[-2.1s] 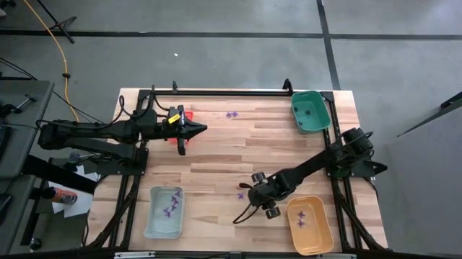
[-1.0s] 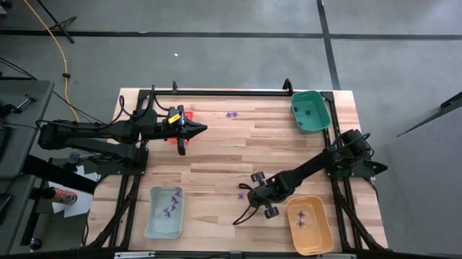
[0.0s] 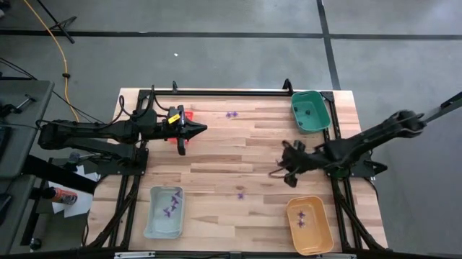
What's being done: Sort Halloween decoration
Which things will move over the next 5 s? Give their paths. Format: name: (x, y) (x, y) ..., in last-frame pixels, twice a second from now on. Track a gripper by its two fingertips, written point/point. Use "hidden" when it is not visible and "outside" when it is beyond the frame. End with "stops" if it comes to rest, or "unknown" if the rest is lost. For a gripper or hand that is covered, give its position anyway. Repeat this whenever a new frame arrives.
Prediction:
purple toy spider: hidden (256, 134) (263, 159) (269, 184) (276, 209) hidden hidden hidden hidden (297, 233) (297, 233)
robot's right gripper: (278, 165)/(278, 165) (256, 136)/(256, 136) (244, 135)/(244, 135) (244, 138)/(244, 138) (276, 211)/(276, 211) (308, 236)/(308, 236) (304, 233)/(304, 232) (308, 239)/(307, 232) (261, 131)/(263, 126) (239, 127)/(240, 125) (234, 129)/(234, 129)

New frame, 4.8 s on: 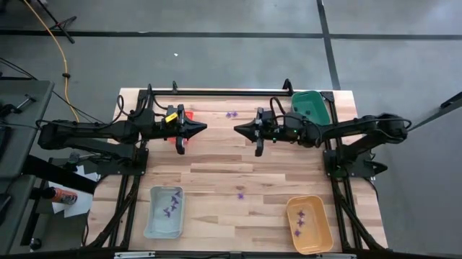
purple toy spider: (235, 114) (235, 114) (235, 114) (235, 114) (235, 114) (235, 114) hidden hidden hidden (248, 158) (248, 158)
robot's right gripper: (234, 128)/(234, 128) (234, 129)/(234, 129) (234, 129)/(234, 129) (232, 110)/(232, 110) (237, 109)/(237, 109) (233, 111)/(233, 111) (242, 118)/(242, 118) (252, 138)/(252, 138) (248, 160)/(248, 160) (262, 164)/(262, 164) (247, 156)/(247, 155)

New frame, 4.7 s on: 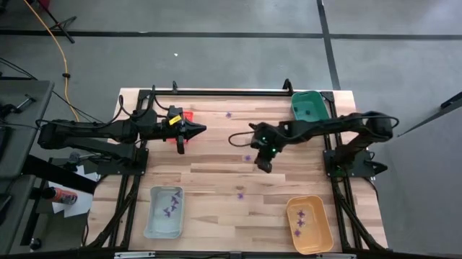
purple toy spider: (248, 158) (248, 158) (247, 157) (247, 156) (251, 151) (259, 147) (254, 138) (250, 130) (265, 171) (290, 210) hidden
robot's right gripper: (255, 164)/(255, 164) (246, 156)/(246, 152) (249, 158)/(248, 152) (248, 156)/(247, 154) (250, 150)/(250, 150) (260, 146)/(260, 146) (251, 125)/(251, 125) (251, 124)/(251, 124) (253, 152)/(253, 152) (302, 220)/(302, 220) (302, 219)/(302, 219)

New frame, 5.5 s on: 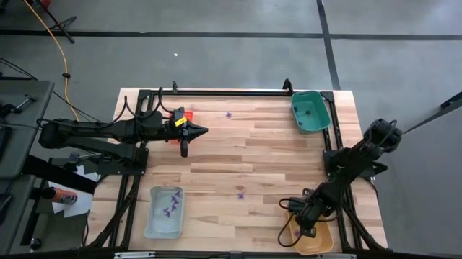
robot's left gripper: (208, 130)/(208, 130) (208, 130)/(208, 130) (208, 130)/(208, 130) (208, 125)/(208, 125) (208, 125)/(208, 125) (208, 126)/(208, 126) (208, 123)/(208, 123) (208, 123)/(208, 123) (208, 124)/(208, 124) (208, 131)/(208, 131) (219, 117)/(219, 117)
robot's right gripper: (302, 221)/(302, 219) (305, 222)/(305, 212) (246, 157)/(247, 155) (235, 119)/(235, 119) (234, 122)/(234, 122) (234, 122)/(234, 122) (234, 114)/(234, 114) (231, 111)/(231, 111) (223, 112)/(223, 112) (237, 111)/(237, 111) (258, 118)/(258, 118)

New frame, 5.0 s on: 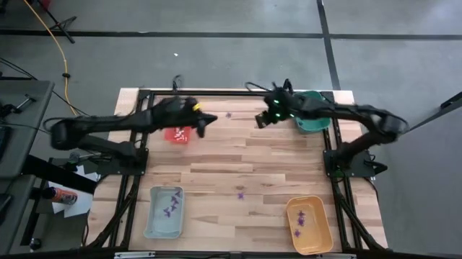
purple toy spider: (229, 114) hidden hidden (227, 114) hidden hidden hidden hidden (218, 141) hidden hidden
robot's left gripper: (216, 117)/(216, 117) (226, 113)/(226, 113) (227, 117)/(227, 117) (214, 130)/(214, 130) (226, 107)/(226, 107) (225, 116)/(225, 116) (217, 139)/(217, 139) (227, 146)/(227, 146) (218, 133)/(219, 134) (216, 135)/(219, 142) (214, 138)/(217, 145)
robot's right gripper: (257, 118)/(257, 118) (263, 124)/(263, 124) (261, 129)/(261, 129) stops

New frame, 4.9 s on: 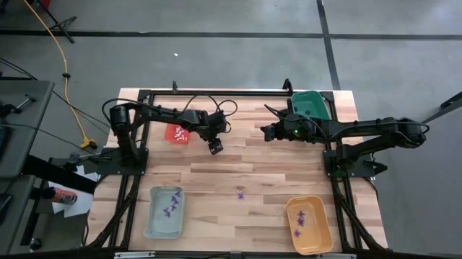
purple toy spider: hidden (225, 179) (228, 190) stops
purple toy spider: (240, 196) (240, 196) (240, 196) (240, 196) (240, 196) hidden hidden hidden hidden (245, 135) (243, 132)
robot's left gripper: (214, 138)/(218, 145) (214, 138)/(214, 139) (213, 123)/(213, 123) (205, 118)/(205, 118) (200, 113)/(200, 113) (199, 115)/(199, 115) (199, 115)/(199, 115) (199, 113)/(199, 113) (200, 113)/(200, 113) (212, 125)/(212, 125) (212, 128)/(212, 128)
robot's right gripper: (260, 128)/(260, 128) (261, 128)/(261, 128) (249, 131)/(249, 131) (244, 167)/(244, 162) (249, 197)/(244, 189) (243, 197)/(239, 191) (242, 194)/(241, 193) (248, 181)/(248, 181) (264, 162)/(264, 162) (249, 146)/(249, 146) (242, 132)/(242, 132)

